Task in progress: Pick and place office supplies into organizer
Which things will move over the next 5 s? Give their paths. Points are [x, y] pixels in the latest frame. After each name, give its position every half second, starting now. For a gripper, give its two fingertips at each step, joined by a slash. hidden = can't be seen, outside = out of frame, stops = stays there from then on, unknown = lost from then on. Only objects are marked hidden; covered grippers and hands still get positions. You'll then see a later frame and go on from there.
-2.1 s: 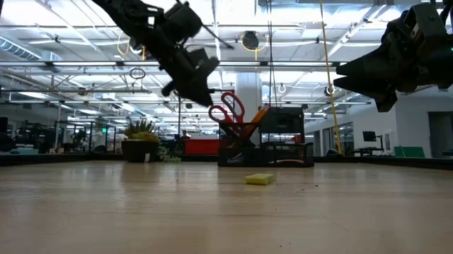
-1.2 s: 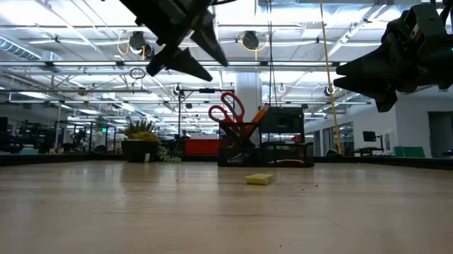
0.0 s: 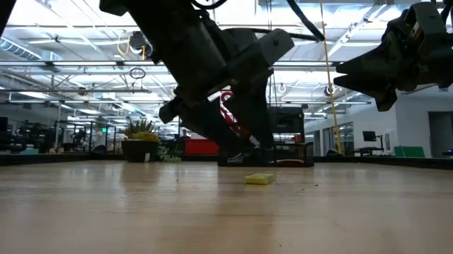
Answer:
yellow sticky note pad: [260, 179] [260, 179] [260, 179] [258, 179] [257, 179] [254, 179] [252, 180] [250, 177] [243, 175] [233, 174] [229, 171]
robot's left gripper: [240, 150]/[269, 143] [248, 176]/[281, 169] [246, 179]/[271, 173] [248, 181]/[269, 177] [243, 184]/[262, 181] [247, 180]/[255, 179] [261, 160]/[289, 155] [252, 177]/[276, 177] [225, 180]/[253, 183] [228, 180]/[246, 181] [231, 172]/[234, 173]

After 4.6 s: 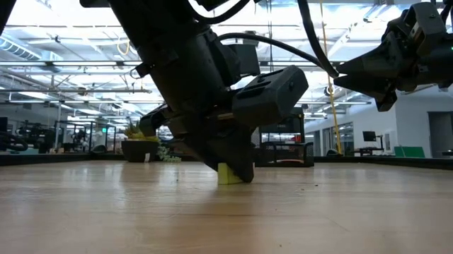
yellow sticky note pad: [231, 174] [228, 171] [221, 173] [218, 174] [218, 174] [218, 174] [219, 173] [222, 173] [227, 173] [235, 174] [234, 174]
robot's left gripper: [228, 180]/[241, 181] [229, 166]/[236, 168] [244, 143]/[246, 143] [208, 145]/[231, 149] [195, 167]/[218, 174] [204, 170]/[227, 176] [212, 174]/[224, 176] [217, 172]/[221, 173] [221, 174]/[235, 175] [236, 172]/[256, 172] [235, 176]/[247, 176]

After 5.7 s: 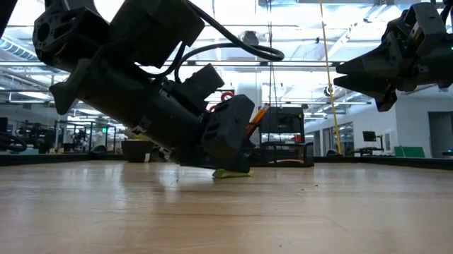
yellow sticky note pad: [233, 173] [232, 172] [231, 173] [231, 173] [231, 173] [231, 173] [230, 172] [230, 172] [229, 171] [229, 164] [230, 144]
robot's left gripper: [239, 175]/[243, 175] [242, 165]/[246, 165] [248, 158]/[251, 158] [246, 147]/[265, 146] [233, 170]/[252, 169] [234, 180]/[254, 179] [237, 185]/[244, 185] [239, 186]/[243, 186] [242, 173]/[246, 173] [244, 158]/[248, 158] [242, 142]/[246, 142]

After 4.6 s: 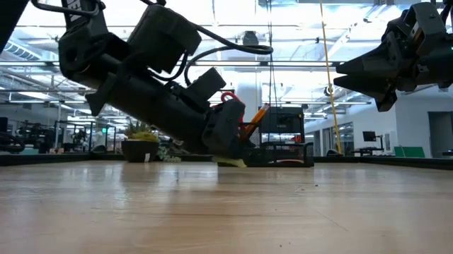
yellow sticky note pad: [229, 161] [229, 137] [231, 125] [237, 129] [240, 137] [239, 150] [239, 158] stops
robot's left gripper: [244, 156]/[248, 156] [242, 131]/[245, 131] [242, 125]/[244, 125] [246, 125]/[248, 125] [251, 132]/[253, 132] [249, 133]/[255, 132] [253, 131]/[259, 129] [230, 104]/[233, 99] [178, 85]/[177, 76] [145, 93]/[140, 85] [136, 88]/[130, 79]
robot's right gripper: [337, 72]/[335, 82] [337, 72]/[335, 82] [337, 72]/[335, 82] [337, 72]/[335, 82] [337, 72]/[335, 82] [337, 72]/[335, 82] [337, 72]/[335, 82] [337, 71]/[335, 82] [337, 72]/[335, 82] [337, 74]/[335, 82] [359, 28]/[353, 39]

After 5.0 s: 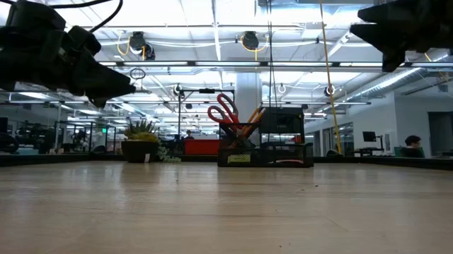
robot's left gripper: [136, 89]/[131, 80] [135, 74]/[128, 63] [132, 82]/[123, 73] [133, 85]/[125, 77] [135, 104]/[135, 97] [132, 80]/[129, 68] [122, 78]/[119, 67] [117, 82]/[111, 73] stops
robot's right gripper: [358, 30]/[352, 41] [373, 8]/[364, 21] [374, 38]/[366, 48] [367, 65]/[358, 73] [356, 82]/[350, 88] stops

